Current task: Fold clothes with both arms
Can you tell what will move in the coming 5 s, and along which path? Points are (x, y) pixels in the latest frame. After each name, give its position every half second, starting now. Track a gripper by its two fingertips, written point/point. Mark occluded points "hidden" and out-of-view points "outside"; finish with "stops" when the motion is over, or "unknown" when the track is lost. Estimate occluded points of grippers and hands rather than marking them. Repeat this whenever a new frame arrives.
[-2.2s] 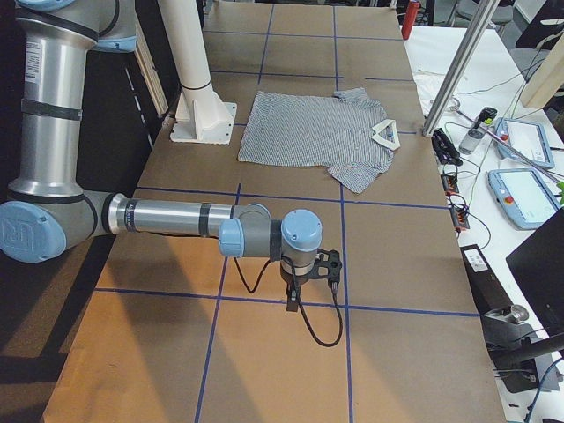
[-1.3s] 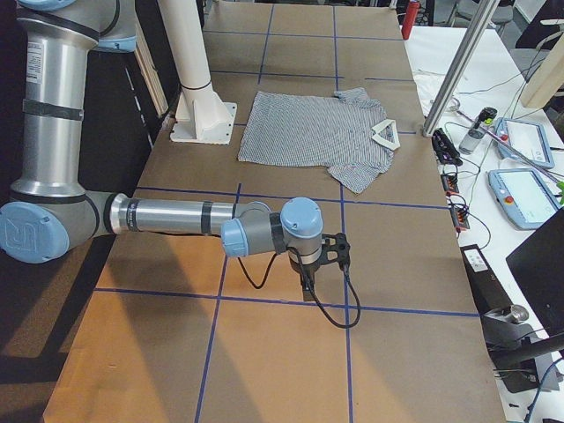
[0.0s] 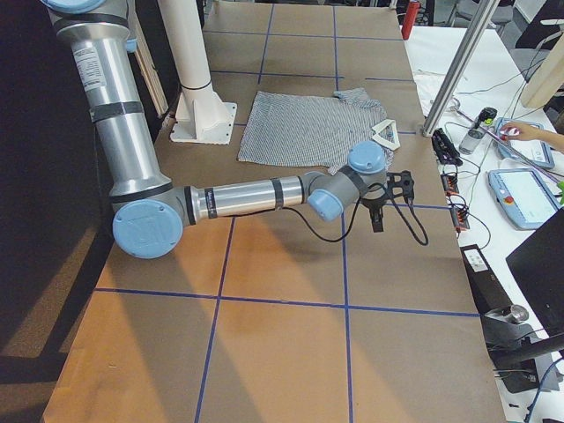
robot's right gripper: (376, 203)/(379, 229) (377, 170)/(375, 189) (367, 177)/(365, 191) (361, 183)/(359, 196) (359, 186)/(357, 198) (358, 191)/(358, 192) (363, 173)/(363, 174) (361, 152)/(361, 152) (360, 143)/(360, 143) (360, 141)/(359, 141) (369, 133)/(363, 142)

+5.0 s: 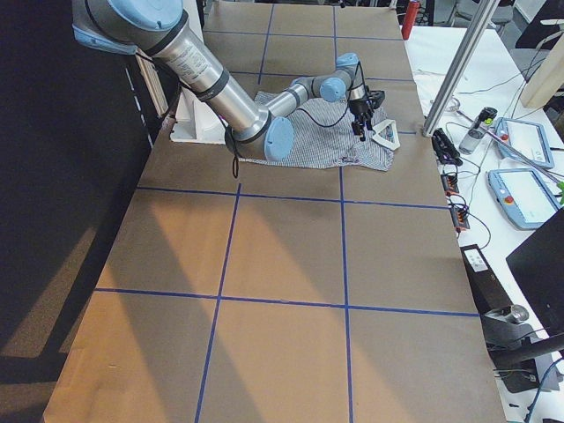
robot's left gripper: (353, 4)/(342, 10) (353, 4)/(342, 10) (353, 3)/(342, 10) (353, 3)/(342, 10) (352, 4)/(342, 10) (352, 4)/(342, 10) (353, 4)/(342, 11) (353, 4)/(342, 11) (357, 11)/(346, 17) (363, 33)/(355, 39) (363, 56)/(357, 64)
robot's right gripper: (369, 133)/(363, 142) (367, 136)/(363, 152) (363, 145)/(360, 158) (361, 150)/(358, 161) (357, 152)/(355, 162) (355, 154)/(355, 155) (346, 150)/(346, 151) (341, 143)/(339, 153) (341, 137)/(340, 152) (360, 153)/(364, 171) (364, 181)/(371, 202)

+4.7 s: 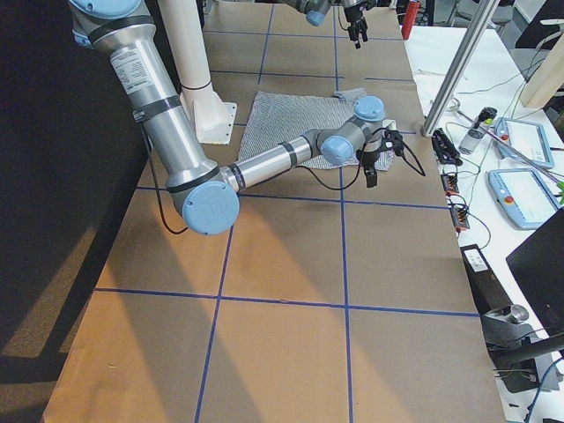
robot's left gripper: (365, 43)/(358, 50) (361, 68)/(358, 75) (364, 82)/(363, 88) (365, 84)/(364, 90) (363, 87)/(363, 92) (362, 88)/(362, 93) (362, 91)/(362, 91) (364, 91)/(363, 91) (357, 107)/(357, 107) (357, 117)/(357, 117) (355, 111)/(354, 117)
robot's right gripper: (364, 166)/(369, 186) (363, 185)/(370, 207) (363, 187)/(370, 208) (363, 187)/(369, 209) (363, 187)/(369, 209) (362, 189)/(369, 210) (362, 189)/(368, 211) (362, 189)/(368, 211) (362, 189)/(368, 211) (362, 189)/(368, 211) (362, 184)/(367, 206)

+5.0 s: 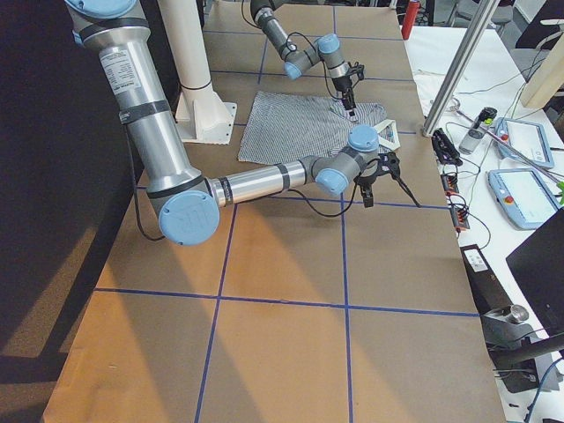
robot's left gripper: (354, 110)/(353, 116) (338, 91)/(334, 98) (311, 85)/(305, 90) (285, 83)/(281, 88) (270, 86)/(269, 90) (265, 89)/(263, 93) (261, 91)/(260, 94) (259, 92)/(258, 95) stops
robot's right gripper: (362, 183)/(367, 205) (339, 161)/(339, 182) (288, 144)/(284, 164) (262, 153)/(256, 170) (260, 154)/(253, 172) stops

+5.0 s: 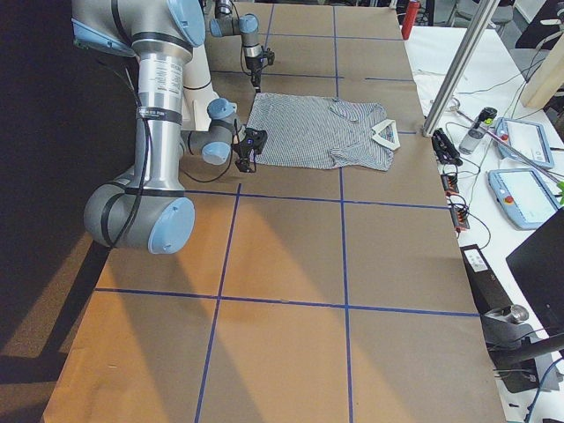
striped polo shirt: (317, 132) (317, 132) (317, 132) (317, 132) (317, 131) (317, 131) (317, 131) (309, 128) (302, 124) (297, 122) (308, 127)
robot's left gripper: (258, 95)/(258, 95) (259, 94)/(259, 94) (258, 88)/(258, 88) (257, 88)/(257, 88) (258, 89)/(258, 89) (259, 89)/(259, 89) (259, 89)/(259, 89) (259, 86)/(259, 86) (249, 53)/(249, 53) (259, 47)/(259, 47) (295, 54)/(295, 54)
robot's right gripper: (258, 154)/(251, 172) (258, 153)/(252, 171) (258, 153)/(251, 170) (256, 153)/(249, 166) (251, 149)/(245, 158) (246, 155)/(241, 163) (244, 158)/(243, 160) (243, 148)/(243, 148) (231, 117)/(231, 117) (237, 107)/(237, 107) (277, 113)/(277, 113)

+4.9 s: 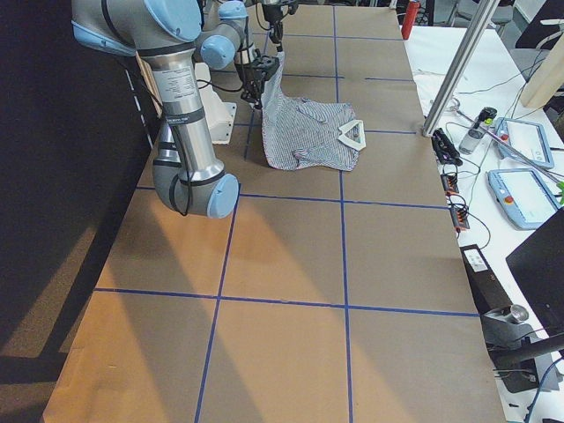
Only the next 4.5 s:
striped polo shirt: (307, 127) (313, 129) (319, 131) stops
robot's left gripper: (287, 53)/(287, 53) (316, 59)/(316, 59) (340, 73)/(340, 73) (349, 88)/(349, 88) (349, 92)/(349, 92) (348, 85)/(345, 92) (334, 81)/(328, 91) (309, 88)/(307, 93) (300, 94)/(298, 98) (296, 97)/(294, 101)
robot's right gripper: (267, 111)/(267, 111) (306, 121)/(306, 121) (339, 137)/(339, 137) (350, 159)/(349, 160) (349, 168)/(349, 168) (352, 161)/(348, 173) (350, 166)/(349, 182) (347, 168)/(345, 186) stops

